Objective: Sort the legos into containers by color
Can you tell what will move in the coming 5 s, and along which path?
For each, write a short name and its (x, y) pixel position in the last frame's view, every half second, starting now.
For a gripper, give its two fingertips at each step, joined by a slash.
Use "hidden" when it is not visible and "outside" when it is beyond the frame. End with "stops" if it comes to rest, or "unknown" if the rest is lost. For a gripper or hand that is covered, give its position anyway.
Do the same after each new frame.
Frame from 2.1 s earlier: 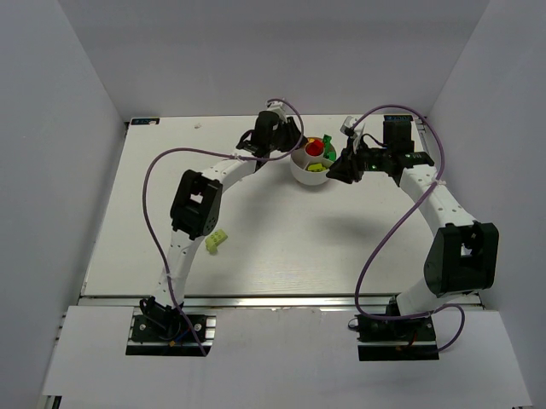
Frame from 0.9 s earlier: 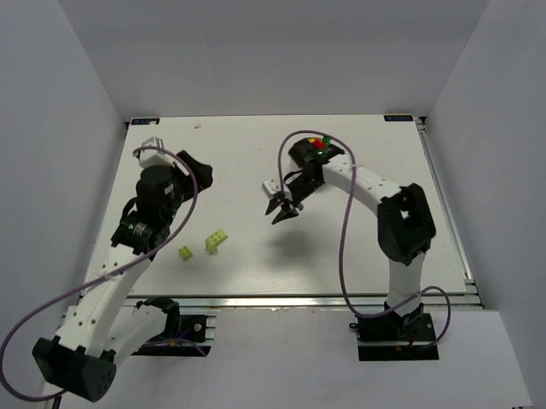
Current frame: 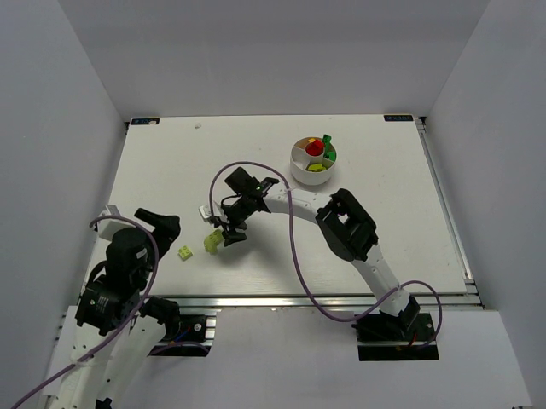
lime green rectangular lego brick: (218, 237) (218, 237) (218, 237) (237, 206) hidden hidden hidden hidden hidden hidden hidden
robot's left gripper: (160, 235)/(176, 216) (159, 239)/(175, 220) (162, 237)/(177, 218) (178, 232)/(193, 214) (183, 230)/(198, 213) (185, 229)/(199, 212) (184, 229)/(198, 212) (184, 229)/(198, 212) (185, 231)/(199, 214) (194, 238)/(203, 229) (193, 247)/(212, 235)
robot's right gripper: (224, 246)/(215, 228) (217, 241)/(209, 224) (218, 242)/(214, 234) (239, 207)/(239, 198) (271, 166)/(276, 157) (293, 159)/(297, 150) (296, 160)/(301, 151) (297, 160)/(301, 151) (296, 161)/(302, 149) (274, 165)/(277, 155) (268, 211)/(268, 188)

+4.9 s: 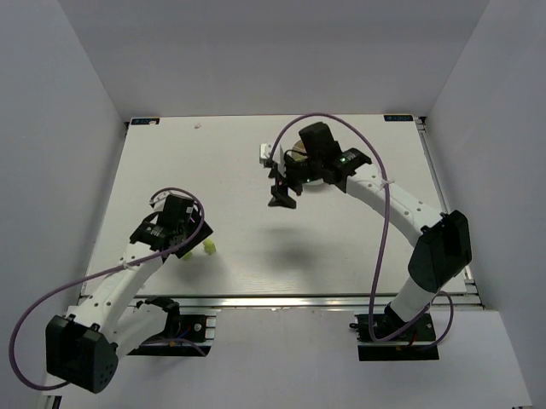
pale lime rounded lego brick: (210, 246) (210, 246) (210, 246) (220, 233) (258, 187) (295, 144) (297, 149) (298, 158) stops
robot's left gripper: (191, 246)/(209, 232) (198, 250)/(215, 239) (204, 249)/(215, 243) (207, 245)/(212, 242) (267, 175)/(271, 172) (292, 146)/(296, 144) (291, 151)/(298, 148) (289, 153)/(298, 149) (220, 170)/(239, 155) (182, 253)/(201, 232) (175, 265)/(193, 247)
robot's right gripper: (268, 203)/(269, 177) (271, 203)/(273, 180) (281, 194)/(284, 172) (289, 187)/(294, 166) (322, 145)/(322, 145) (332, 143)/(332, 143) (333, 145)/(333, 145) (333, 145)/(333, 145) (318, 184)/(323, 164) (301, 201)/(302, 194) (302, 201)/(304, 193)

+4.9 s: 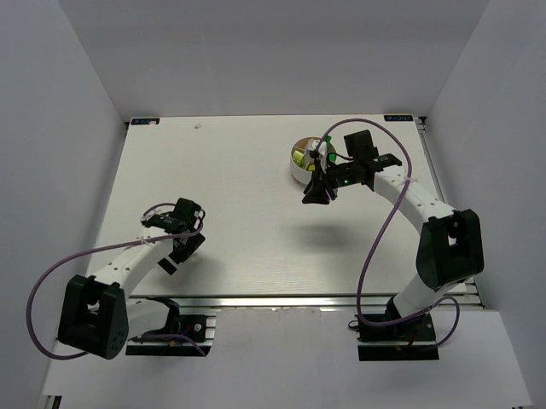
robot's left gripper: (174, 267)/(194, 248) (178, 261)/(193, 247) (191, 244)/(198, 238) (271, 182)/(278, 178) (294, 156)/(301, 152) (296, 159)/(303, 154) (296, 160)/(307, 153) (296, 160)/(307, 154) (291, 159)/(303, 152) (253, 180)/(275, 172) (233, 185)/(255, 176)
robot's right gripper: (302, 201)/(303, 193) (302, 201)/(304, 193) (303, 199)/(305, 192) (330, 160)/(330, 160) (337, 164)/(337, 164) (337, 164)/(337, 164) (338, 163)/(338, 163) (338, 164)/(338, 164) (337, 164)/(337, 164) (331, 171)/(345, 157) (338, 165)/(357, 152)

